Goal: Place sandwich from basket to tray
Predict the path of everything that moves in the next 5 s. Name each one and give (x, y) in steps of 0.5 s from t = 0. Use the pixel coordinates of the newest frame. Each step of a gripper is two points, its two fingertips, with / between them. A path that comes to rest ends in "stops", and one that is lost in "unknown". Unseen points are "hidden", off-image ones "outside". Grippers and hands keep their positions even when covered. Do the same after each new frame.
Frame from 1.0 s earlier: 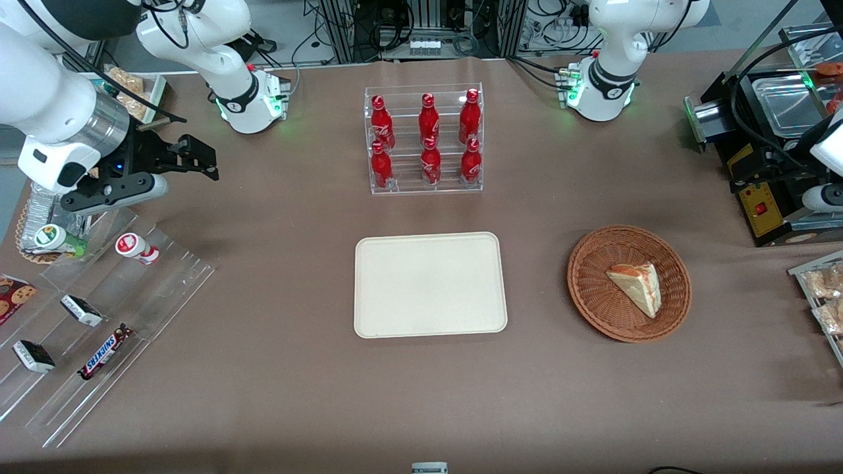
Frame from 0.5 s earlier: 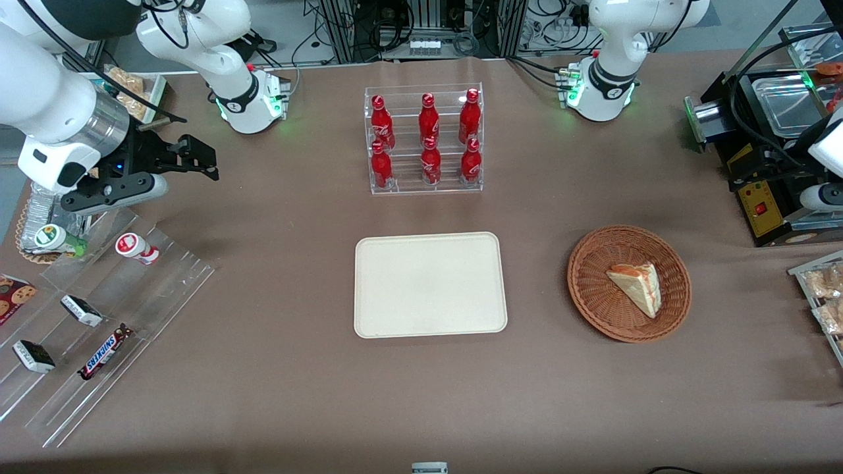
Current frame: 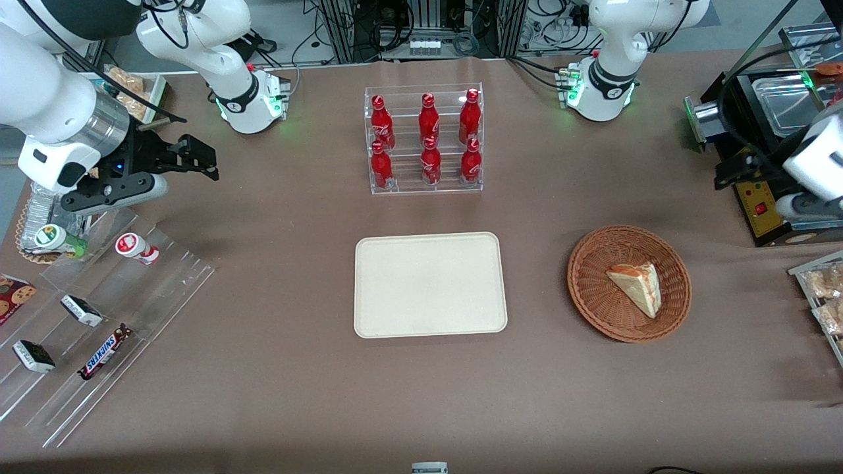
triangular sandwich: (637, 286) (637, 286) (637, 286) (637, 286) (598, 290) (529, 296) (460, 303) (437, 292) (432, 287) stops
gripper: (718, 185)/(772, 186) (663, 239)/(705, 237) (646, 267)/(673, 247) (639, 288)/(654, 264) (637, 283)/(643, 275) (561, 287)/(568, 282) (458, 279)/(463, 277) (431, 270)/(437, 268) (419, 281)/(451, 272) (473, 259)/(518, 248) (582, 262)/(628, 251)

